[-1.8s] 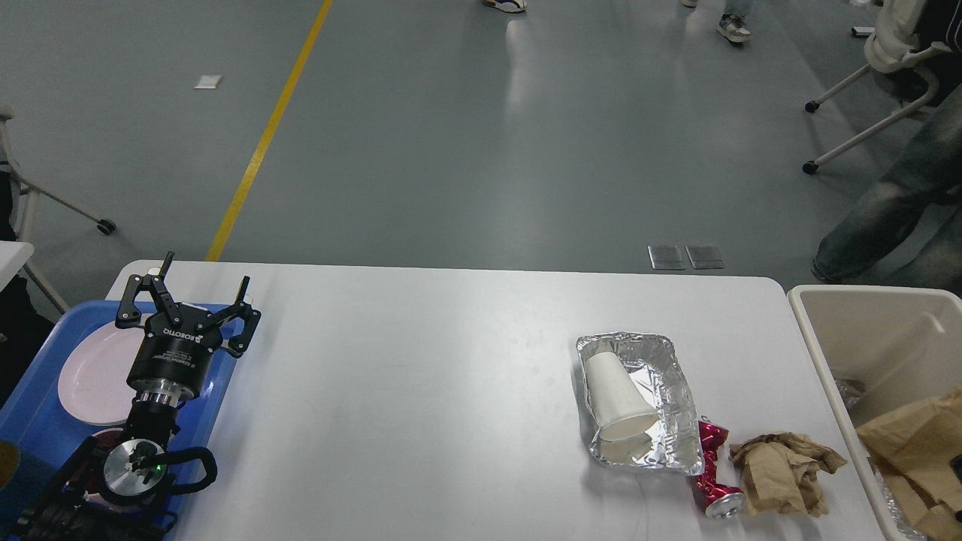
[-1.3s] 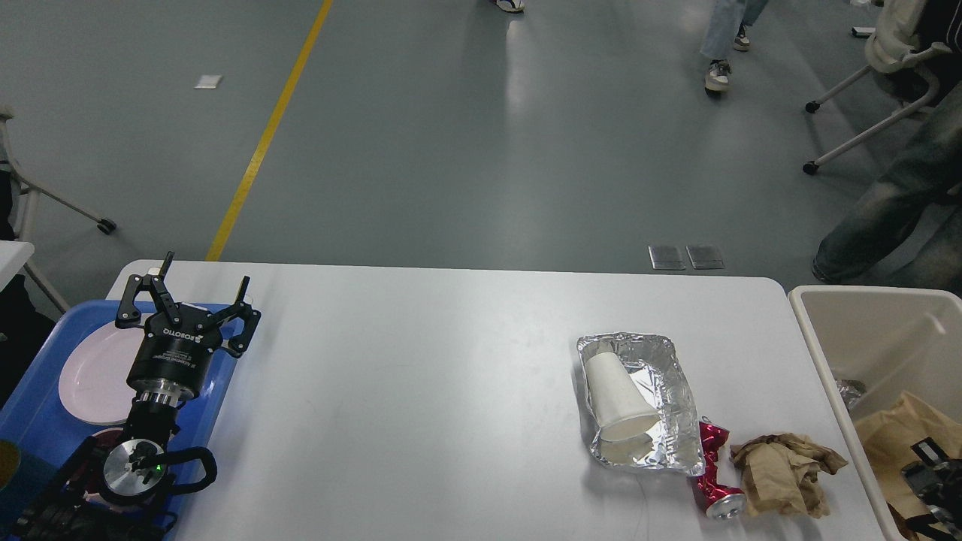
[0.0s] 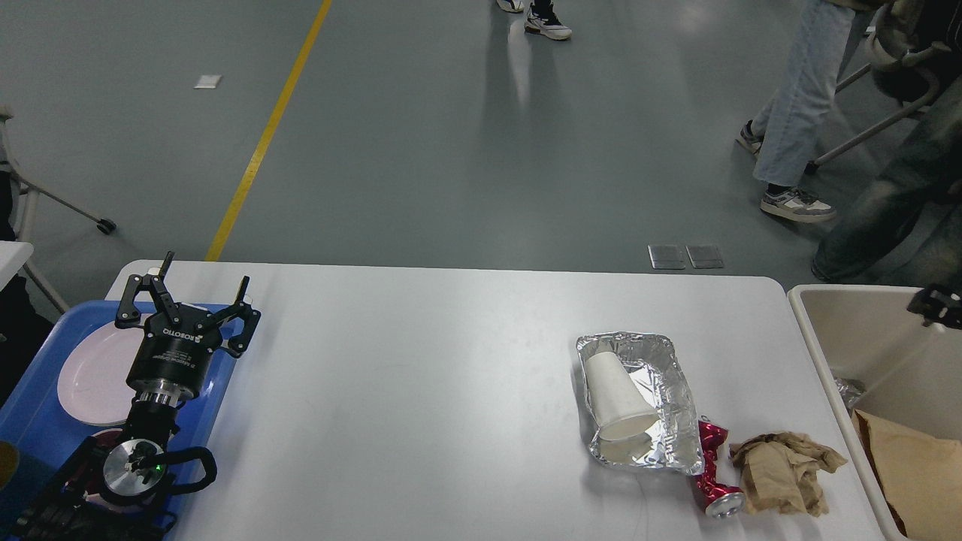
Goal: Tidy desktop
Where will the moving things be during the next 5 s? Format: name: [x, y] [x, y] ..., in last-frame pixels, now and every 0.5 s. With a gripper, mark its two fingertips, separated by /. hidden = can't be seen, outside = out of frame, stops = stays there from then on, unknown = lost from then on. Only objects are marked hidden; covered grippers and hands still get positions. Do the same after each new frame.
crumpled brown paper: [786, 473] [786, 473] [786, 473] [786, 473] [784, 473] [777, 472] [775, 474] [800, 466] [854, 434] [914, 400] hidden
robot's right gripper: [924, 316]/outside [772, 281]/[865, 286] [785, 352]/[882, 360] [806, 413]/[892, 440] [772, 461]/[841, 498] [765, 459]/[812, 489] [776, 475]/[776, 475] [784, 474]/[784, 474] [862, 424]/[862, 424] [912, 391]/[912, 391] outside

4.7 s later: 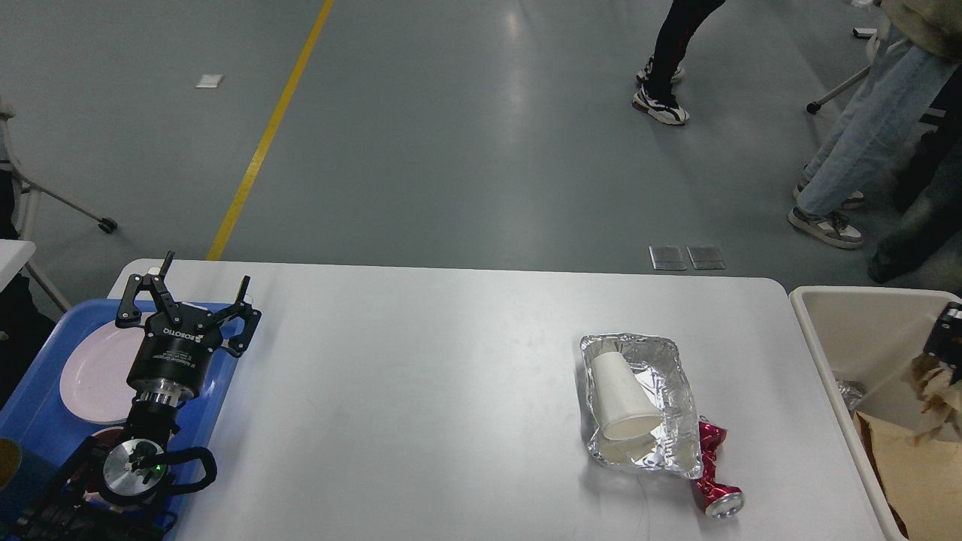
crumpled brown paper: [941, 395] hidden [946, 498] [934, 499] [922, 494] stops
robot's right gripper: outside outside [952, 492]/[952, 492] [932, 458]/outside [937, 446]/outside [882, 330]/[952, 365] [742, 285]/[829, 286] [739, 307]/[836, 310] [717, 289]/[801, 297] [678, 370]/[742, 378] [670, 381]/[729, 393]

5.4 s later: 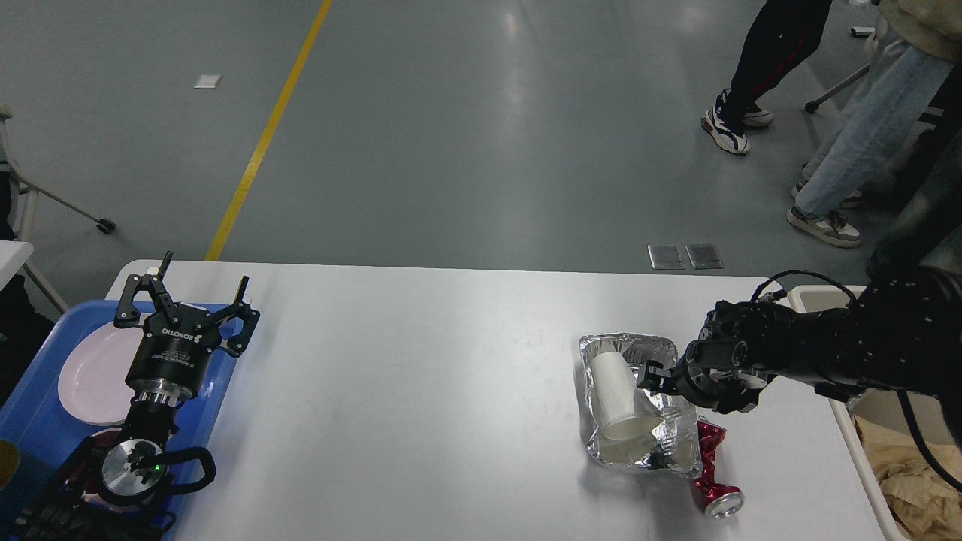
aluminum foil tray: [640, 403] [641, 406] [644, 407] [647, 389] [668, 360] [756, 317] [870, 341] [927, 423] [922, 469] [915, 477] [904, 467]
white paper cup: [622, 395] [625, 395] [632, 394] [634, 377] [653, 349] [736, 298] [869, 324] [927, 415] [906, 466] [897, 475] [883, 475]
robot's right gripper: [658, 397]/[704, 408] [678, 415]/[678, 415] [688, 420]/[688, 420] [684, 412]/[684, 412] [739, 355]/[739, 355] [820, 326]/[820, 326] outside outside outside [939, 482]/outside [958, 449]/outside

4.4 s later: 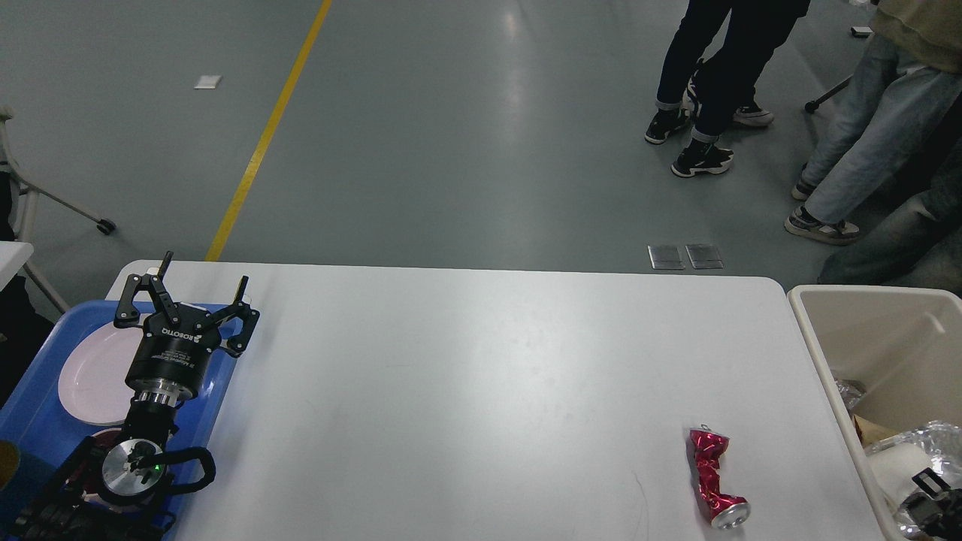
aluminum foil tray: [917, 478] [906, 469] [899, 463] stops
white paper cup: [899, 475] [885, 475] [876, 475] stops
robot's right gripper: [936, 488]/outside [947, 454]/outside [896, 371]/outside [739, 309]/[824, 315] [712, 343]/[803, 345] [735, 411]/[814, 415] [681, 459]/[746, 464] [698, 464]/[748, 472] [696, 474]/[736, 480] [707, 481]/[707, 481] [706, 472]/[706, 472]

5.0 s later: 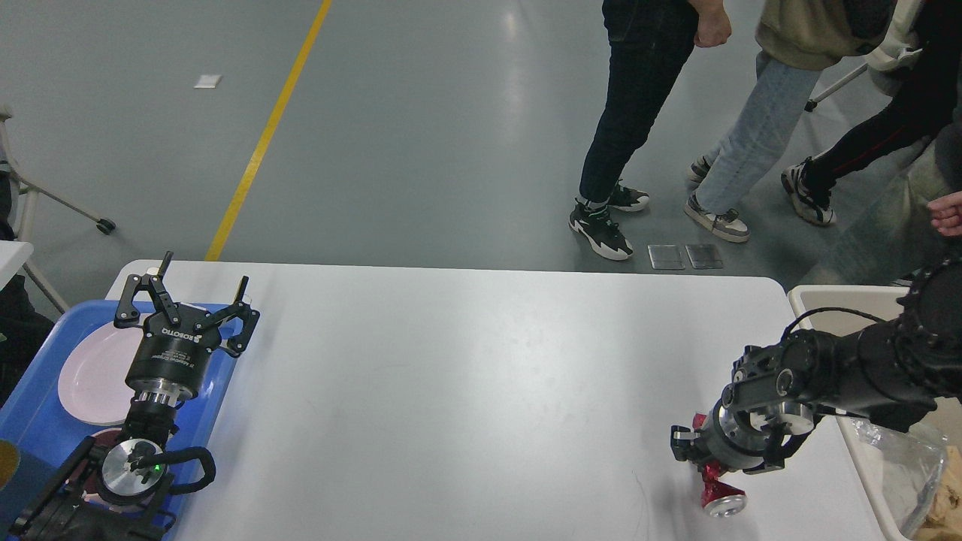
crushed red can: [717, 467] [747, 407] [816, 377] [936, 385] [947, 455] [946, 457] [925, 479] [908, 502] [911, 505] hidden [911, 505]
robot's right gripper: [707, 469]/[707, 469] [729, 395]/[729, 395] [789, 366]/[789, 366] [950, 383]/[950, 383] [960, 447]/[960, 447] [934, 466]/[934, 466] [906, 448]/outside [916, 405]/outside [874, 221]/[837, 274] [788, 243]/[733, 278] unknown

